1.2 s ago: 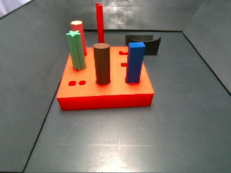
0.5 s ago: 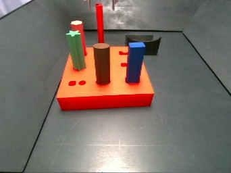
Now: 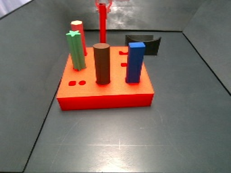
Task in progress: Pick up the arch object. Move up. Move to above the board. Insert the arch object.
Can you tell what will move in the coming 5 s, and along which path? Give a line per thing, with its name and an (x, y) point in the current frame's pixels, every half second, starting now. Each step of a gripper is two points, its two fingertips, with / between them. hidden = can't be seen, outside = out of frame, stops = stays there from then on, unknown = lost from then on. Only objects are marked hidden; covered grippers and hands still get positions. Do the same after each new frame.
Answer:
red arch-shaped peg: (103, 25) (102, 25) (101, 23) (101, 14) (100, 4) hidden hidden hidden hidden hidden hidden
gripper: (111, 19)/(99, 19) (108, 19)/(99, 19) (107, 17)/(98, 17) (107, 7)/(98, 7) outside outside outside outside outside outside outside

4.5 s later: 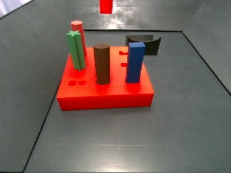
red arch-shaped peg: hidden hidden hidden (126, 11) (130, 17) (130, 17) (128, 21) (126, 25) (126, 29) (127, 33) (127, 38)
gripper: outside outside outside outside (141, 6)/(130, 1) (136, 8)/(128, 5) (133, 16)/(129, 12) (127, 21)/(126, 17) (128, 24)/(126, 20) (131, 27)/(129, 22) (129, 41)/(127, 36)

